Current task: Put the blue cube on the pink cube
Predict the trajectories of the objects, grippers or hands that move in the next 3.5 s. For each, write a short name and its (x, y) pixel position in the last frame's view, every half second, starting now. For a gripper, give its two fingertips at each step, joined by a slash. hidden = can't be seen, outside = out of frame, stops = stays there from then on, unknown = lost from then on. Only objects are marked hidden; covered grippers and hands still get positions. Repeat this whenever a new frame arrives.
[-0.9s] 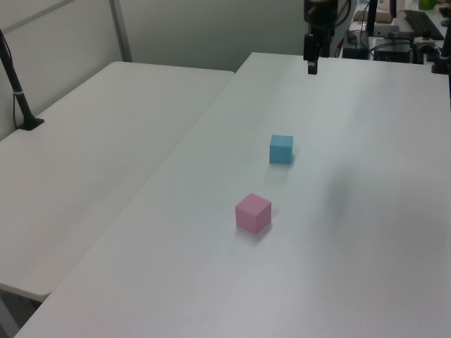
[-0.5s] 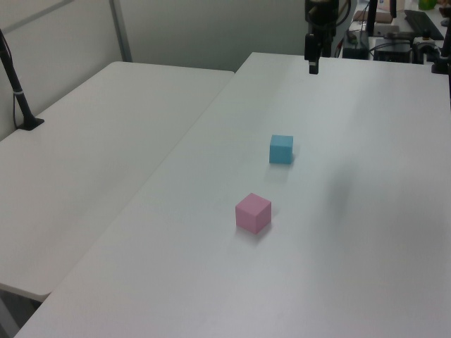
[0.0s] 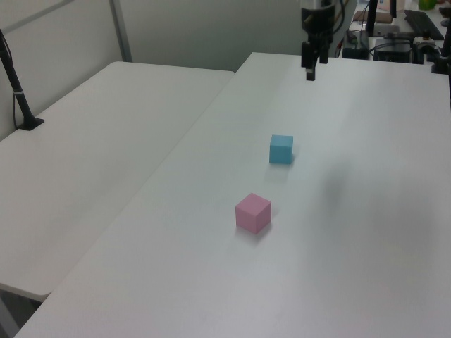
blue cube: (281, 149) (281, 149) (281, 150) (278, 153) (264, 157) (253, 196) (249, 199) (249, 199)
gripper: (323, 65)/(311, 81) (292, 111)/(283, 128) (289, 134)/(286, 153) (281, 149)/(278, 161) (267, 154)/(261, 166) (257, 191)/(248, 205) (256, 187)/(244, 205) (261, 145)/(247, 165)

